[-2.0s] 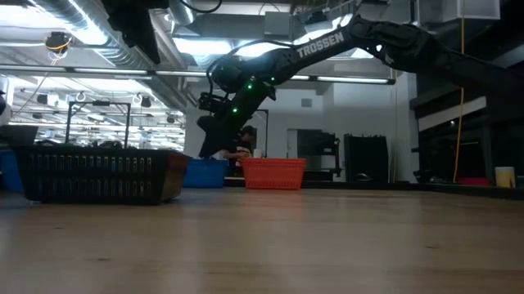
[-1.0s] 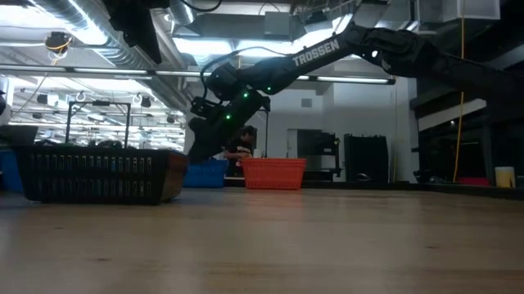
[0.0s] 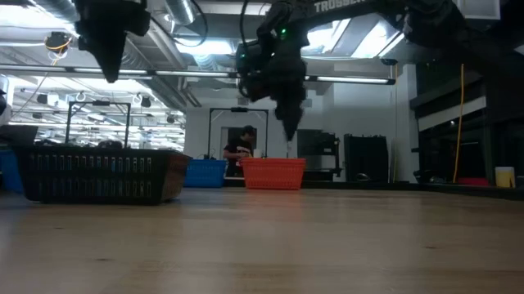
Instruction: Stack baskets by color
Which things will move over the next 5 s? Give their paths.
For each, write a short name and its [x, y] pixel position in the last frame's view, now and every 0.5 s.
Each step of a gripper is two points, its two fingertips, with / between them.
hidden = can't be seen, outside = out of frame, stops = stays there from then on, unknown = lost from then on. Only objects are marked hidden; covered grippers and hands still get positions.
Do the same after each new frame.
black plastic basket: [102, 175] [102, 175] [102, 175] [102, 175] [102, 175] [102, 175] [97, 176] [145, 115] [167, 95] [149, 121] [128, 131]
blue plastic basket: [39, 172] [107, 174] [174, 175] [215, 176] [238, 176] stops
robot's left gripper: [114, 80]/[116, 78] [83, 122]/[85, 123] [162, 175]/[166, 176] [252, 143]/[254, 141] [157, 121]/[154, 119] [153, 165]/[149, 164] [136, 181]/[136, 181] [171, 82]/[171, 82] [174, 94]/[174, 94] [154, 127]/[154, 127] [141, 134]/[141, 134]
robot's right gripper: [285, 127]/[286, 135] [354, 99]/[354, 105] [423, 88]/[425, 95] [418, 86]/[421, 93] [353, 95]/[356, 102] [351, 103]/[355, 109] stops

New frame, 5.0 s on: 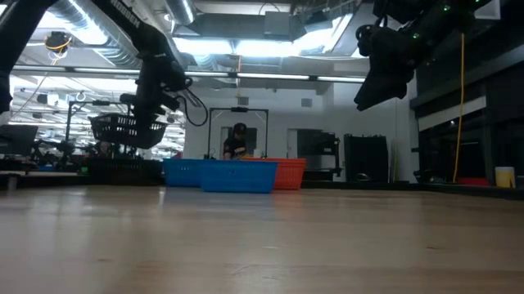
black plastic basket: [128, 131] [130, 143] [126, 159] [124, 168] stops
blue plastic basket: [238, 176] [238, 176] [238, 176] [238, 176] [238, 176] [238, 176] [238, 176] [238, 176] [238, 176] [243, 176] [247, 170]
robot's left gripper: [141, 134]/[141, 134] [141, 148]/[141, 148] [139, 151]/[138, 151] [139, 144]/[137, 144] [169, 120]/[171, 119] [154, 87]/[155, 84] [131, 95]/[131, 89] [144, 79]/[140, 74] [128, 88]/[122, 84] [122, 83]/[114, 79] [121, 83]/[113, 79]
robot's right gripper: [351, 102]/[354, 109] [351, 102]/[354, 109] [351, 103]/[355, 109] [349, 100]/[352, 107] [310, 100]/[315, 107] [289, 92]/[292, 96] [285, 99]/[289, 103] [259, 125]/[261, 128] [246, 142]/[248, 144] [245, 160]/[247, 161] [256, 181]/[256, 180]

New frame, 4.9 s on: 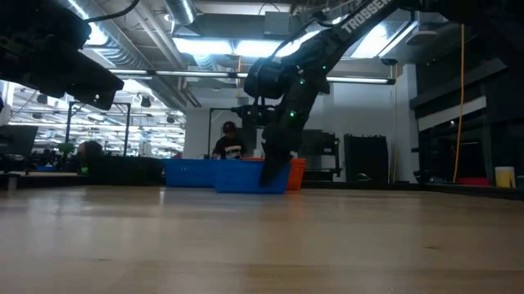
blue plastic basket: [251, 176] [228, 142] [206, 56] [205, 87] [204, 119] [206, 131] [200, 146] [198, 149] [198, 149] [197, 166] [196, 170]
robot's right gripper: [257, 181]/[258, 180] [236, 151]/[236, 151] [202, 66]/[202, 66] [194, 75]/[194, 75] [201, 125]/[201, 125] [203, 134]/[203, 134] [201, 134]/[204, 134] [195, 130]/[199, 129] [197, 122]/[200, 117] [202, 143]/[205, 137] [227, 120]/[230, 114]

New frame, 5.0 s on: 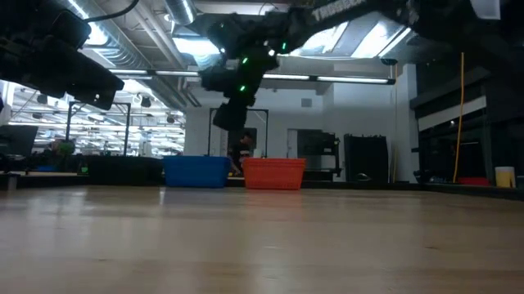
robot's right gripper: [227, 120]/[230, 114] [297, 141]/[299, 138] [353, 137]/[355, 136] [385, 123]/[383, 130] [403, 95]/[396, 99] [421, 66]/[411, 71] [424, 62]/[413, 68] stops

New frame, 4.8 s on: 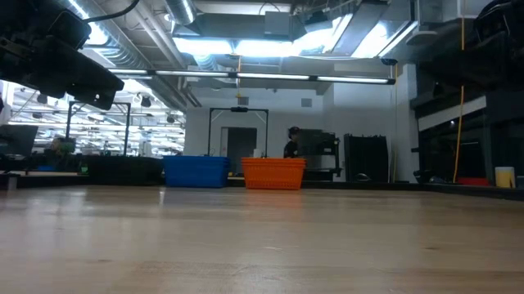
robot's left gripper: [121, 83]/[113, 79] [121, 83]/[113, 79] [121, 83]/[113, 79] [121, 83]/[113, 79] [121, 83]/[113, 79] [121, 83]/[113, 79] [131, 88]/[125, 84] [128, 77]/[122, 73] stops

